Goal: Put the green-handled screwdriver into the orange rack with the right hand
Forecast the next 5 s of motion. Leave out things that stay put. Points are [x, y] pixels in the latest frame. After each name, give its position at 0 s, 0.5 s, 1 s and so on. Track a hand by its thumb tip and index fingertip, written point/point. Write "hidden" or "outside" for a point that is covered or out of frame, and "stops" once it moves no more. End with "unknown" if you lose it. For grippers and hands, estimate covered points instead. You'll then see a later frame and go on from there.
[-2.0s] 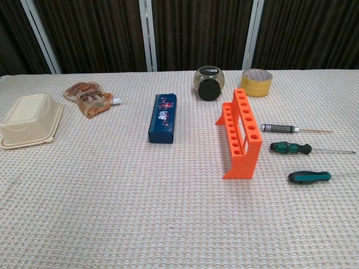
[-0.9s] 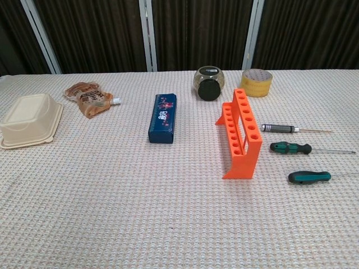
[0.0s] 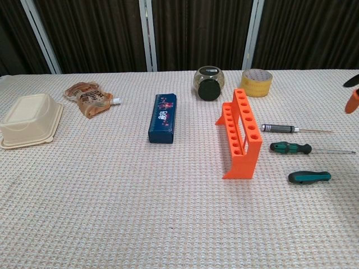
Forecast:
teal and black screwdriver: [317, 177] [317, 177] [317, 178] [319, 180] [324, 184] [326, 186] [325, 186] [324, 189] [321, 179] [321, 133] [310, 87]
five-fingered robot hand: [358, 145]/[348, 112] [340, 171]/[315, 150] [331, 186]/[308, 167] [329, 188]/[307, 172] [338, 191]/[315, 172] [335, 197]/[315, 181] [328, 199]/[311, 184] [325, 203]/[312, 188] [321, 193]/[309, 179] [323, 136]/[315, 119] [320, 72]/[312, 61]

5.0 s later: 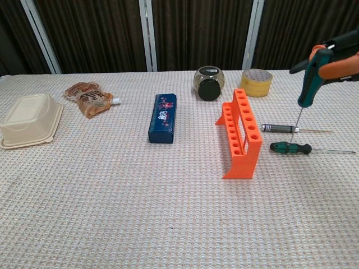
teal and black screwdriver: [310, 87] [293, 64] [270, 80] [263, 85] [267, 85] [267, 90] [268, 88] [269, 86] [272, 85] [274, 84] [271, 87]
five-fingered robot hand: [320, 72]/[312, 61] [305, 45]/[297, 37] [280, 62]/[272, 52] [272, 68]/[264, 57] [276, 68]/[268, 58] [275, 72]/[267, 64] [277, 69]/[269, 61] [280, 68]/[271, 59] [283, 68]/[273, 58] [285, 67]/[275, 56] [281, 71]/[272, 60]

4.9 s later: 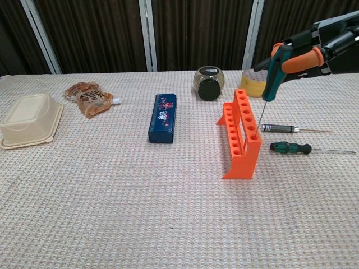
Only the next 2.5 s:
teal and black screwdriver: [273, 84] [268, 96] [264, 106] [262, 124] [254, 128] [254, 128]
five-fingered robot hand: [283, 67]/[273, 57] [277, 80]/[268, 69] [273, 92]/[265, 81] [271, 114]/[264, 100] [276, 119]/[252, 81] [311, 59]/[289, 41]

